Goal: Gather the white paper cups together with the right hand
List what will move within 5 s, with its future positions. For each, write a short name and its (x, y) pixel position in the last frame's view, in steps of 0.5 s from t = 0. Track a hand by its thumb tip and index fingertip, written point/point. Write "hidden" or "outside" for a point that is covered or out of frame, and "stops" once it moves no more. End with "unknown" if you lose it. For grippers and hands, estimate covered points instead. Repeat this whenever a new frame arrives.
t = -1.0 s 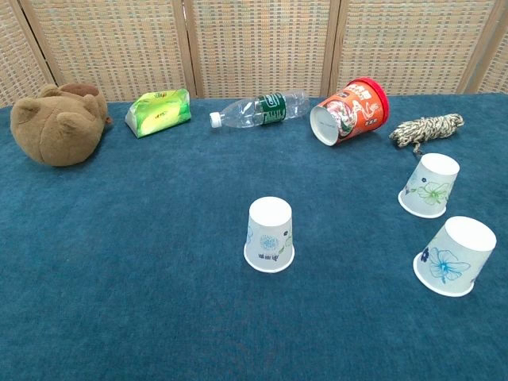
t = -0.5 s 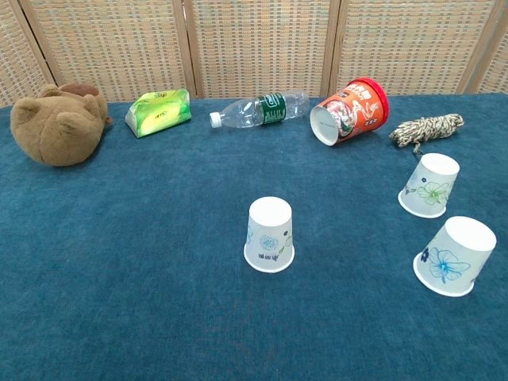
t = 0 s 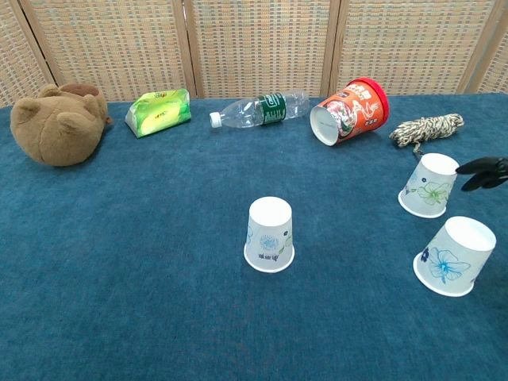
white paper cup with blue flower: (454, 257) (454, 257) (446, 221) (391, 144) (370, 176) (377, 188) stops
white paper cup with round blue pattern and text: (269, 235) (269, 235) (269, 235) (269, 235) (269, 235) (269, 235) (269, 235) (269, 235) (269, 235) (268, 241) (332, 171)
five-fingered robot hand: (506, 264)/(462, 189) (469, 275)/(414, 217) (448, 230)/(418, 195) (387, 151)/(366, 123) (362, 187)/(340, 163) (372, 195)/(335, 160) (369, 196)/(316, 135) (338, 235)/(271, 163) (301, 251)/(246, 188) (279, 252)/(252, 209) (341, 179)/(322, 142)

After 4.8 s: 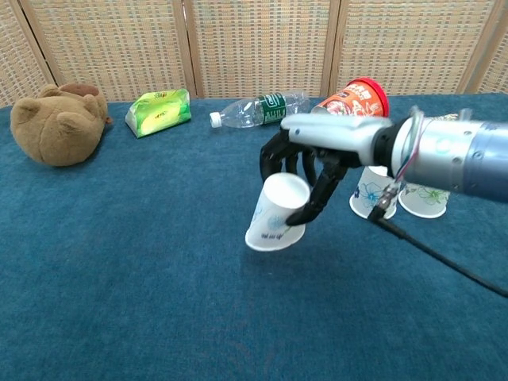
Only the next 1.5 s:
white paper cup with round blue pattern and text: (278, 213) (414, 109) (418, 126) (422, 140)
five-fingered robot hand: (287, 222)/(265, 184) (421, 115)/(406, 78) (426, 132)/(411, 97) (429, 146)/(414, 112)

